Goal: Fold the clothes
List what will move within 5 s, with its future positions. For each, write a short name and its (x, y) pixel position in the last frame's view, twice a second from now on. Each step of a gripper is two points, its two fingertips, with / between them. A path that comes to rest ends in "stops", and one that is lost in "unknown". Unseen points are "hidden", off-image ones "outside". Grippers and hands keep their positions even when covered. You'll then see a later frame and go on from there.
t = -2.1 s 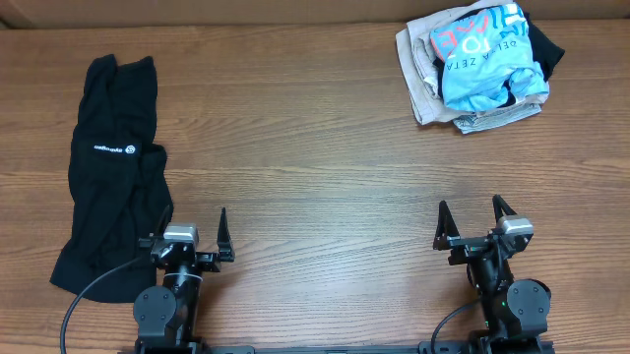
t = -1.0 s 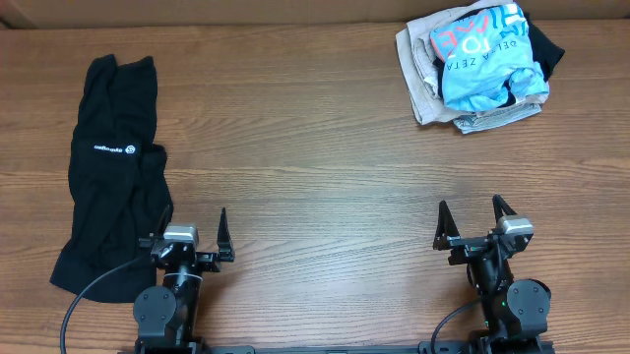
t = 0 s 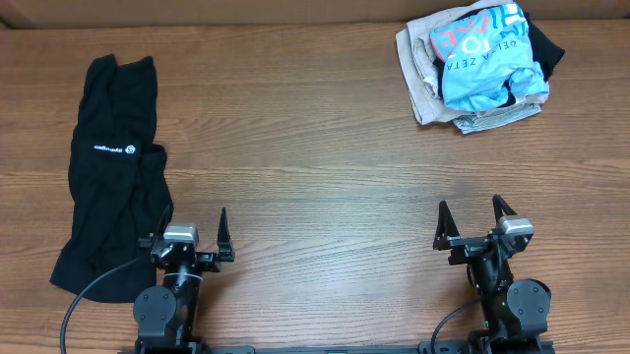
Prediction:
black t-shirt: (115, 181) (115, 181) (115, 181) (115, 181) (115, 181) (115, 181) (115, 181) (115, 181) (115, 181) (146, 174) (223, 156)
robot's left gripper: (169, 207)/(222, 209) (169, 207)/(222, 209) (170, 207)/(223, 209) (153, 210)/(213, 214) (161, 164)/(218, 171) (116, 166)/(167, 161) (98, 189)/(127, 187) (110, 194)/(134, 195) (125, 193)/(126, 193) (117, 146)/(117, 146) (260, 103)/(260, 103)
robot's right gripper: (442, 202)/(494, 197) (442, 202)/(494, 197) (431, 206)/(481, 190) (441, 200)/(496, 180) (408, 142)/(452, 126) (374, 151)/(396, 141) (365, 154)/(385, 144) (366, 153)/(386, 143) (367, 152)/(387, 142) (371, 150)/(385, 145) (402, 150)/(417, 145)

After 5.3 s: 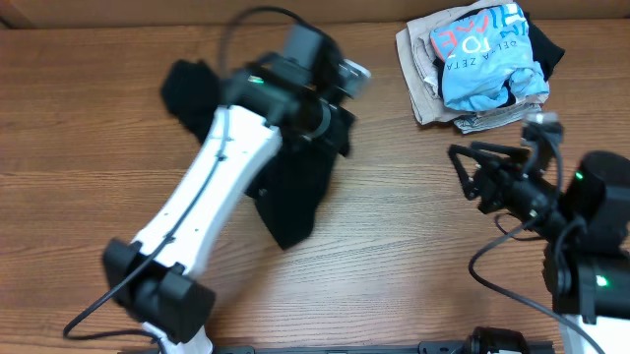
black t-shirt: (270, 146) (285, 136) (329, 88) (315, 120) (298, 120) (293, 120) (293, 120) (295, 124) (258, 178) (264, 218) (257, 158)
robot's left gripper: (345, 135)/(345, 135) (345, 97)/(346, 97) (348, 26)/(348, 26) (316, 38)/(316, 38) (306, 40)/(307, 40) (303, 39)/(303, 39) (299, 41)/(299, 41) (149, 25)/(149, 25) (70, 125)/(70, 125) (46, 154)/(47, 154) (48, 154)/(49, 153)
robot's right gripper: (452, 151)/(472, 147) (449, 166)/(468, 165) (384, 171)/(407, 167) (380, 156)/(403, 150) (337, 188)/(361, 175) (311, 208)/(341, 189) (332, 184)/(338, 181) (404, 148)/(404, 148) (441, 173)/(441, 173) (477, 207)/(477, 206) (459, 156)/(459, 156)

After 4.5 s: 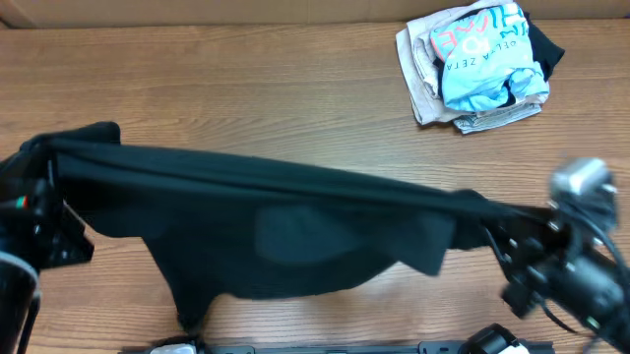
black t-shirt: (264, 218) (257, 158) (252, 90) (257, 26) (271, 104) (267, 125) (263, 146) (261, 154) (261, 154) (261, 154) (241, 154)
robot's left gripper: (46, 154)/(47, 154) (48, 154)/(49, 153) outside outside (163, 112)/(163, 111) (159, 166)/(161, 166) (133, 181)/(184, 177) (204, 125)/(246, 133) (244, 124)/(279, 145) (262, 141)/(292, 163) (213, 143)/(254, 143)
robot's right gripper: (477, 207)/(477, 206) (459, 156)/(459, 156) outside (404, 12)/(404, 12) (362, 124)/(362, 124) (332, 228)/(341, 224) (327, 240)/(359, 228) (342, 191)/(375, 184) stops

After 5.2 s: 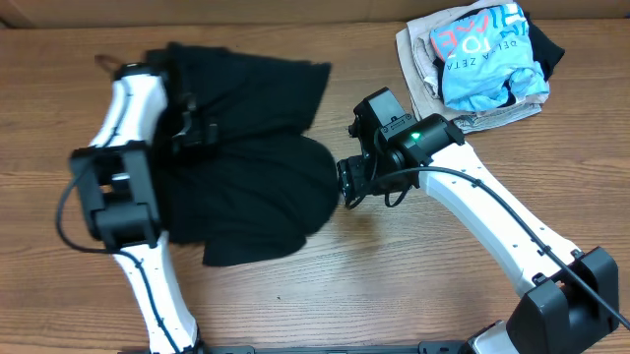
black t-shirt: (230, 154) (175, 175) (175, 175) (175, 175) (194, 176) (259, 164) stops
robot's left gripper: (174, 158)/(215, 147) (120, 191)/(157, 166) (127, 142)/(164, 119) (91, 88)/(141, 69) (88, 97)/(140, 79) (97, 93)/(150, 82) (103, 141)/(151, 124) (104, 173)/(145, 149) (99, 166)/(123, 146) (118, 158)/(118, 157) (122, 179)/(122, 179)
robot's right gripper: (343, 190)/(377, 183) (334, 183)/(365, 178) (260, 225)/(290, 219) (247, 223)/(269, 217) (291, 221)/(291, 221) (385, 154)/(411, 160) (368, 137)/(411, 141) (301, 174)/(342, 165) (290, 189)/(327, 178) stops

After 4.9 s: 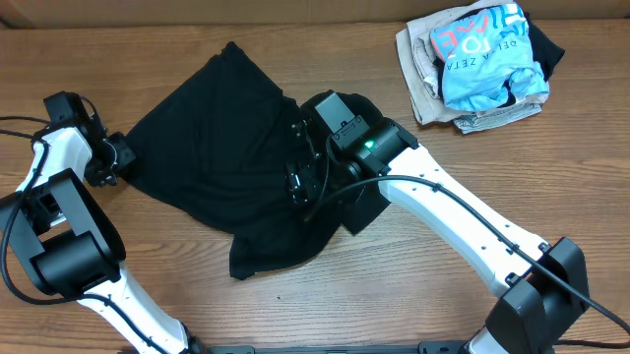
black t-shirt: (264, 163) (251, 171) (238, 178) (225, 185) (225, 185) (225, 185) (226, 185) (230, 186) (237, 186) (242, 184) (242, 184)
robot's left gripper: (126, 170)/(126, 170) (91, 226)/(91, 226) (70, 252)/(72, 249) (69, 197)/(84, 172) (36, 118)/(74, 97) (52, 116)/(91, 98) (52, 116)/(92, 98) (53, 117)/(93, 99) (52, 120)/(96, 99) (64, 187)/(115, 155) (89, 257)/(124, 211)
robot's right gripper: (291, 190)/(328, 178) (298, 186)/(338, 173) (305, 164)/(347, 154) (311, 182)/(352, 177) (340, 227)/(361, 226) (333, 224)/(355, 213) (338, 222)/(355, 209) (371, 214)/(400, 209) (409, 189)/(446, 192) (392, 161)/(441, 166) (339, 217)/(388, 219)

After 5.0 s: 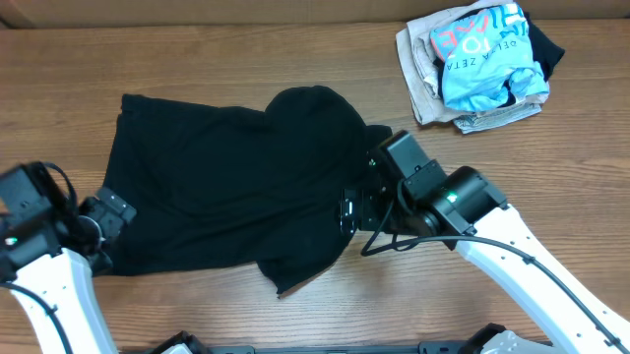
black t-shirt: (242, 184) (242, 184) (242, 184) (242, 184) (242, 184) (242, 184) (244, 182) (245, 177) (247, 172) (250, 169) (253, 170)
robot's left gripper: (89, 257)/(124, 211) (93, 281)/(105, 243) (106, 283)/(118, 255) (108, 268)/(108, 267) (108, 267)/(108, 267) (108, 267)/(108, 267) (110, 265)/(110, 265) (98, 233)/(98, 233) (84, 220)/(84, 220) (82, 209)/(82, 209) (108, 193)/(108, 193)
robot's right gripper: (339, 217)/(388, 219) (325, 239)/(364, 238) (310, 254)/(346, 249) (297, 265)/(327, 259) (276, 289)/(305, 277) (288, 296)/(302, 290) (328, 259)/(329, 259) (374, 243)/(374, 243) (376, 233)/(376, 233) (364, 199)/(364, 199) (359, 169)/(359, 169)

